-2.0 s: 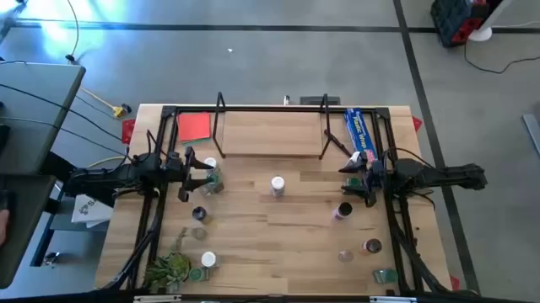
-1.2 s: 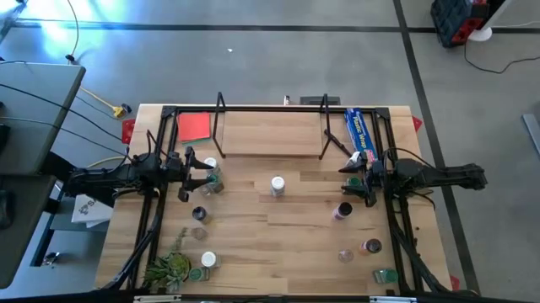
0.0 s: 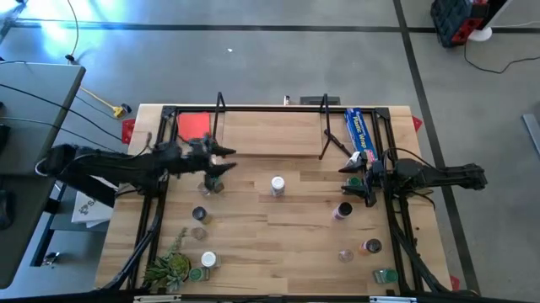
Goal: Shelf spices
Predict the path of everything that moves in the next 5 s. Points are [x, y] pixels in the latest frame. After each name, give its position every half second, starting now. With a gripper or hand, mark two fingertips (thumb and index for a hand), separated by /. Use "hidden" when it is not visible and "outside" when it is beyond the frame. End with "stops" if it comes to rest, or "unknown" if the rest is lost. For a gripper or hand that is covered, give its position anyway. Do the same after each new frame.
white-capped spice jar: [278, 186] [278, 186] [278, 186] [278, 186] [277, 180] [275, 173] [272, 142] [263, 118] [258, 116] [256, 115] [255, 112]
robot's left gripper: [239, 154]/[239, 166] [272, 166]/[273, 178] [277, 166]/[281, 182] [275, 173]/[282, 188] [278, 176]/[284, 190] [280, 177]/[283, 187] [273, 126]/[274, 137] [262, 106]/[263, 115] [262, 109]/[263, 119] [258, 104]/[260, 115] [253, 96]/[258, 107]

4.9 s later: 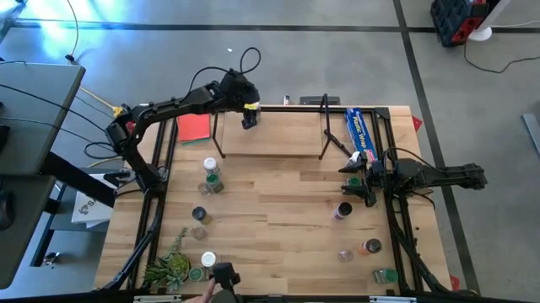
human hand: [207, 301]/[213, 279] [205, 300]/[208, 274] [205, 300]/[209, 276] [204, 301]/[210, 278] [204, 301]/[211, 280] [202, 301]/[210, 281] [198, 300]/[207, 282] [197, 301]/[204, 282] [197, 301]/[202, 282] outside outside
robot's left gripper: [255, 98]/[259, 110] [250, 97]/[257, 107] [250, 96]/[258, 107] [249, 92]/[256, 104] [253, 101]/[257, 106] [251, 104]/[252, 107] [247, 103]/[248, 105] [248, 100]/[249, 104] [246, 117]/[247, 131] [215, 151]/[219, 163] [199, 154]/[210, 165]

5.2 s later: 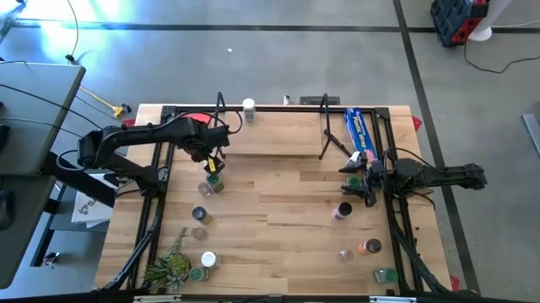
white-capped spice jar: [212, 167] [212, 167] [212, 167] [212, 167] [212, 167] hidden hidden [236, 145] [245, 138] [247, 130] [250, 123]
robot's left gripper: [199, 156]/[211, 167] [202, 156]/[214, 166] [204, 160]/[216, 169] [206, 159]/[216, 167] [206, 160]/[215, 167] [204, 160]/[211, 166] [205, 143]/[210, 151] [240, 131]/[240, 141] [247, 129]/[242, 138] [250, 116]/[247, 126] [248, 111]/[246, 121]

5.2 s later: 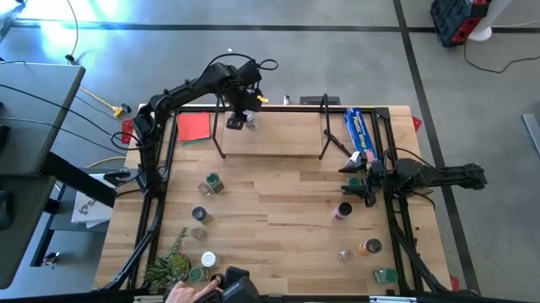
human hand: [222, 290]/[217, 280] [220, 289]/[217, 278] [218, 291]/[218, 277] [215, 295]/[218, 278] [213, 300]/[219, 279] [205, 301]/[204, 288] [205, 301]/[204, 287] [206, 301]/[204, 285] [206, 301]/[204, 284] [206, 301]/[204, 284] [208, 297]/[204, 284]
robot's left gripper: [248, 112]/[245, 121] [247, 115]/[244, 125] [246, 114]/[243, 125] [247, 113]/[243, 125] [249, 106]/[246, 119] [233, 118]/[233, 126] [236, 114]/[236, 120] [238, 113]/[238, 118] stops

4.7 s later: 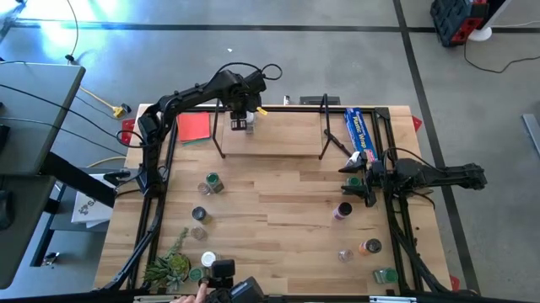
robot's left gripper: [238, 110]/[238, 115] [238, 109]/[239, 115] [238, 109]/[239, 115] [233, 106]/[233, 111] [226, 107]/[228, 113] [219, 152]/[219, 158] [210, 198]/[209, 207] [210, 242]/[210, 258] [209, 248]/[210, 265] stops

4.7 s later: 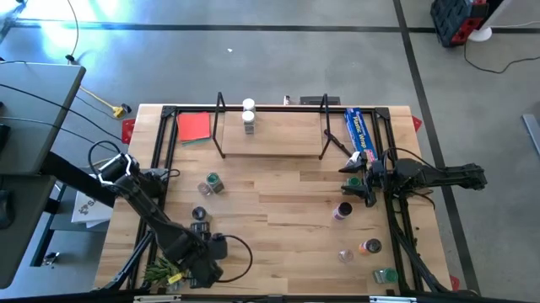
robot's left gripper: [208, 247]/[209, 265] [210, 246]/[210, 263] [218, 237]/[216, 249] [252, 202]/[248, 214] [258, 194]/[252, 208] [246, 180]/[248, 196] [231, 185]/[238, 200] [227, 179]/[235, 193] [220, 178]/[227, 193] [215, 176]/[223, 191] [215, 176]/[223, 191]
robot's right gripper: [341, 187]/[339, 172] [341, 187]/[339, 172] [341, 187]/[339, 172] [341, 187]/[339, 172] [341, 187]/[339, 172] [341, 187]/[339, 172] [352, 164]/[346, 154] [288, 180]/[290, 165] [258, 200]/[256, 182] [265, 202]/[259, 187] [265, 216]/[259, 203]

